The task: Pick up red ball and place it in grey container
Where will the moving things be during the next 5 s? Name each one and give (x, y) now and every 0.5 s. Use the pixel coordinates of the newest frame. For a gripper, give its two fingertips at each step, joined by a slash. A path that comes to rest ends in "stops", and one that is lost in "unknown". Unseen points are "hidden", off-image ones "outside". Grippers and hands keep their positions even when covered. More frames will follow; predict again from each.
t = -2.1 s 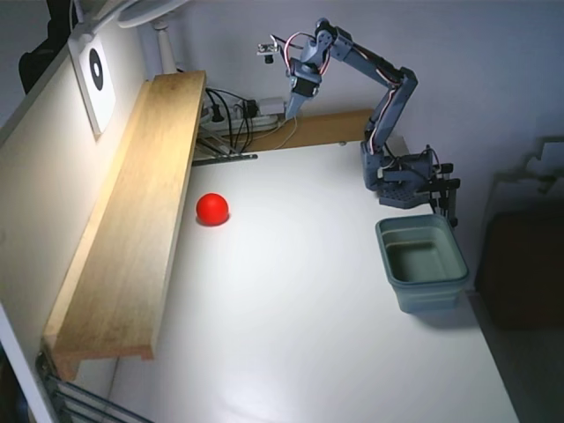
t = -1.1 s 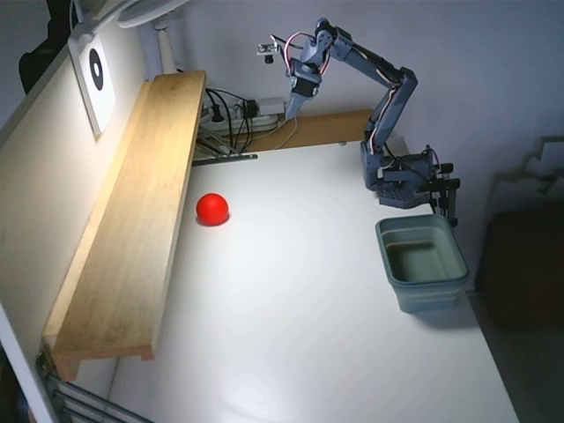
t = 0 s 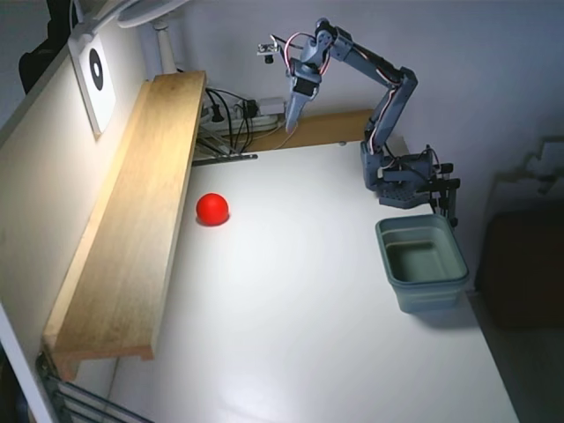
gripper: (286, 121)/(284, 133) (286, 119)/(285, 136) (287, 120)/(285, 136) (298, 147)/(297, 165) (303, 173)/(302, 191) (296, 184)/(295, 203) (277, 192)/(275, 211) (269, 199)/(269, 219) (260, 201)/(259, 221) (249, 205)/(248, 225) (245, 207)/(244, 226)

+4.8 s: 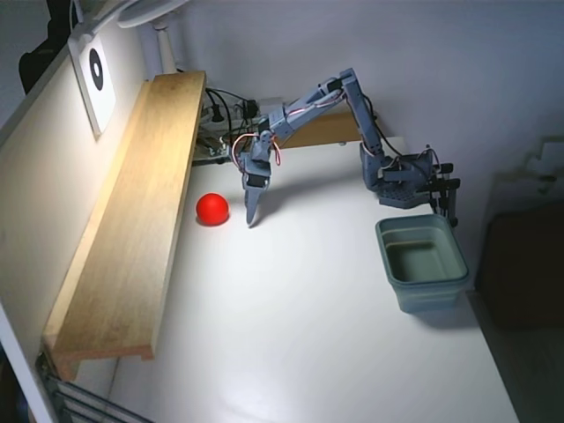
gripper: (245, 207)/(244, 227) (245, 207)/(244, 226) (237, 205)/(235, 224) (225, 201)/(223, 220) (224, 200)/(221, 219) (224, 196)/(220, 215) (224, 196)/(220, 215) (224, 197)/(220, 216) (211, 199)/(206, 218) (208, 200)/(203, 219) (206, 202)/(203, 215)

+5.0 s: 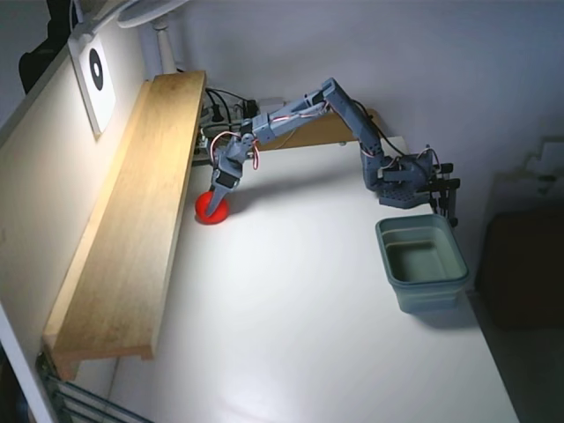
red ball: (211, 207) (211, 207) (216, 206) (226, 204) (236, 201) (248, 195) (252, 191) (247, 178) (242, 164) (238, 151) (271, 167)
gripper: (206, 202)/(203, 215) (206, 202)/(203, 215) (206, 202)/(203, 215) (215, 201)/(212, 214) (232, 198)/(229, 211) (245, 192)/(243, 204) (246, 188)/(244, 201) (240, 172)/(237, 184) (233, 145)/(231, 156) (232, 142)/(229, 153) (240, 171)/(248, 183)

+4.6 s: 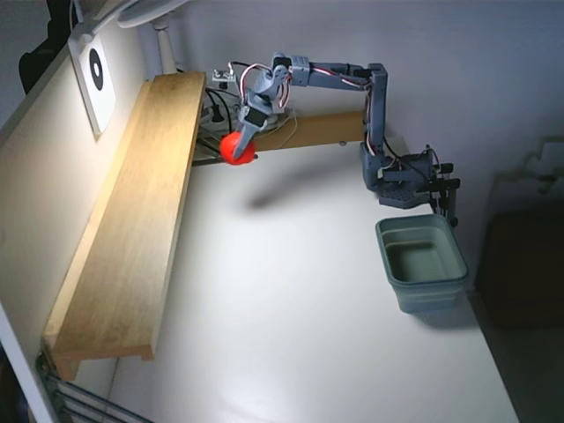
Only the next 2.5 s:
red ball: (237, 148) (279, 172) (322, 197) (355, 213) (384, 224) (412, 236)
gripper: (231, 147)/(230, 158) (245, 178)/(257, 189) (293, 205)/(318, 213) (373, 219)/(406, 220) (393, 219)/(428, 218) (393, 218)/(438, 217)

